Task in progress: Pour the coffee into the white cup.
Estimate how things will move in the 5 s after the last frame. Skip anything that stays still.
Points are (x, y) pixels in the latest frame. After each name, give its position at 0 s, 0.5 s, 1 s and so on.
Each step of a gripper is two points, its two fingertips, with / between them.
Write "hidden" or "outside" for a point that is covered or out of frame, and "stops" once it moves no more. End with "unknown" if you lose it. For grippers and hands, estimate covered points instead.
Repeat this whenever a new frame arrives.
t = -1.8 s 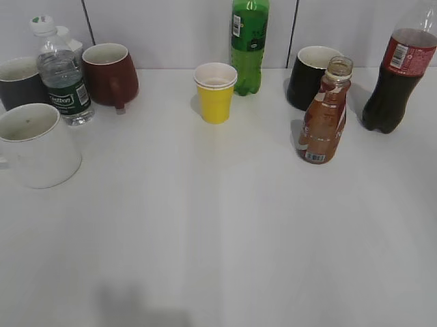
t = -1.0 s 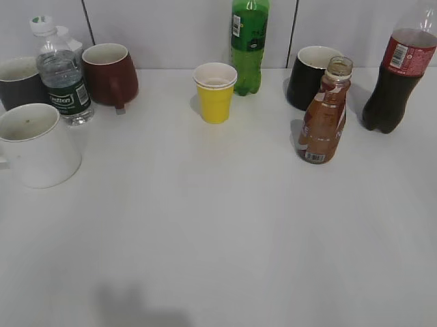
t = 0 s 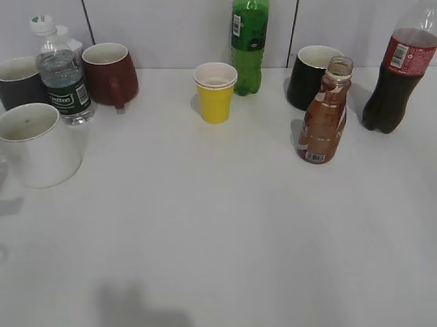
white mug: (38, 146) (38, 146) (38, 146) (38, 146) (38, 146) (38, 146) (38, 146) (38, 144) (39, 143) (48, 140) (80, 135)
robot's left gripper: outside outside outside outside outside outside outside outside/(7, 144) outside/(9, 131) (9, 127)/(12, 127) (53, 111)/(55, 111)

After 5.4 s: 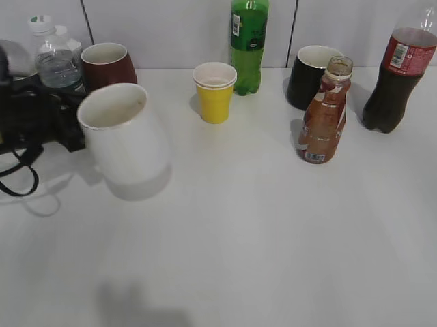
white mug: (123, 134) (130, 139) (138, 144) (139, 147) (139, 148) (139, 149) (139, 149) (139, 149) (139, 149) (149, 147) (187, 137)
brown coffee bottle: (324, 113) (324, 113) (324, 113) (324, 113) (324, 113) (324, 113) (324, 113) (324, 112) (326, 110) (336, 84) (330, 35)
robot's left gripper: (113, 101)/(114, 103) (139, 111)/(140, 113) (140, 112)/(141, 114) (140, 112)/(141, 114) (140, 113)/(141, 115) (140, 115)/(142, 116) (140, 115)/(142, 116) (141, 115)/(142, 117) (141, 115)/(142, 117) (144, 116)/(145, 117) (188, 103)/(189, 105)
robot's right gripper: outside outside outside outside (435, 63)/outside (348, 138)/(385, 125) (324, 148)/(358, 133) (296, 134)/(326, 120) (297, 128)/(321, 117) (298, 120)/(323, 106) (310, 62)/(338, 32)

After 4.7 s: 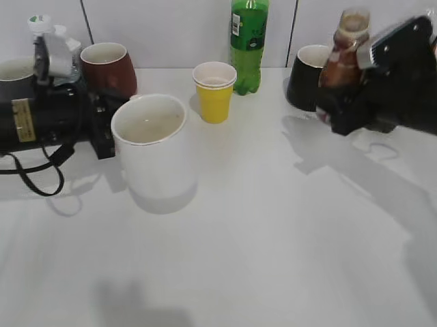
white mug: (154, 146) (206, 132) (241, 121) (250, 121) (258, 121) (264, 121) (264, 125) (262, 136) stops
brown coffee bottle: (341, 70) (324, 17) hidden hidden hidden (330, 5) (330, 6) (330, 6) (330, 7) stops
robot's left gripper: (155, 110)/(156, 112) (205, 94)/(206, 95) (237, 84)/(238, 86) (254, 85)/(255, 87) (253, 85)/(255, 86) (253, 85)/(255, 86) (253, 85)/(255, 86) (255, 96)/(256, 98) stops
robot's right gripper: (308, 99)/(335, 79) (300, 47)/(326, 12) (299, 6)/outside (302, 12)/outside (304, 14)/outside (305, 16)/outside (306, 16)/outside stops

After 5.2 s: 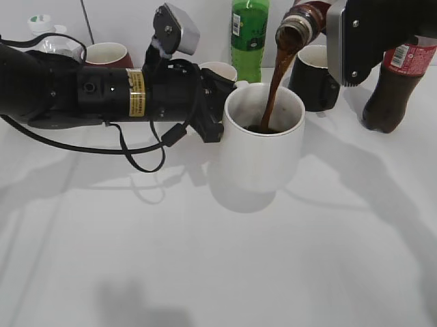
white mug: (262, 138) (263, 138) (263, 138) (262, 138) (266, 124) (248, 108) (178, 91) (113, 105) (75, 116) (59, 124) (51, 128)
brown coffee bottle: (328, 10) (327, 11) (326, 12) (326, 12) (324, 1) (299, 0) (292, 0) (291, 0) stops
robot's left gripper: (255, 97)/(256, 98) (256, 96)/(258, 98) (256, 96)/(258, 98) (256, 96)/(258, 98) (257, 86)/(258, 88) (241, 73)/(243, 75) (176, 60)/(177, 61) (89, 73)/(91, 74) (31, 91)/(34, 92) (17, 101)/(20, 101) (16, 119)/(18, 119)
robot's right gripper: (309, 14)/outside (309, 13)/outside (309, 12)/outside (310, 11)/outside (300, 11)/outside (267, 6)/outside (268, 7)/outside (267, 6)/outside outside stops

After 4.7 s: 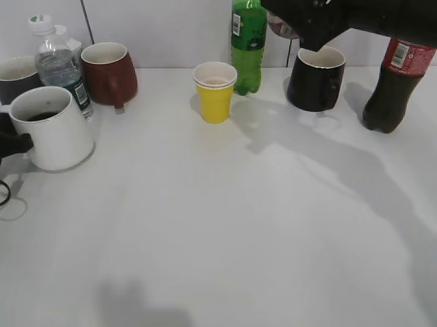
brown coffee bottle: (288, 0) (289, 0) (298, 6) (315, 16) (331, 52) (329, 81) (322, 96) (315, 111) stops
robot's left gripper: (16, 112)/(18, 112) (16, 116)/(19, 116) (8, 116)/(20, 116) outside outside outside/(3, 73) outside/(8, 74) (16, 93)/(31, 96) (33, 143)/(50, 142) (6, 127)/(25, 123) outside
robot's right gripper: outside outside outside outside (298, 69)/(329, 57) (286, 119)/(313, 109) (285, 125)/(313, 116) (294, 140)/(328, 130) (327, 158)/(365, 147) (371, 142)/(415, 136) (377, 142)/(421, 139)

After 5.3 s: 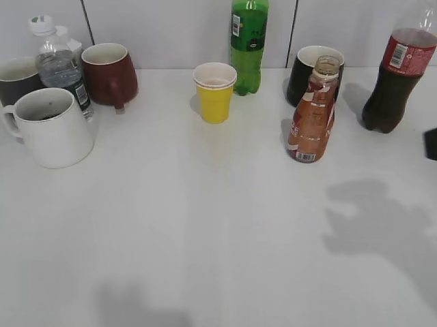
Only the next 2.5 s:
robot's right gripper: (428, 144)/outside outside stops

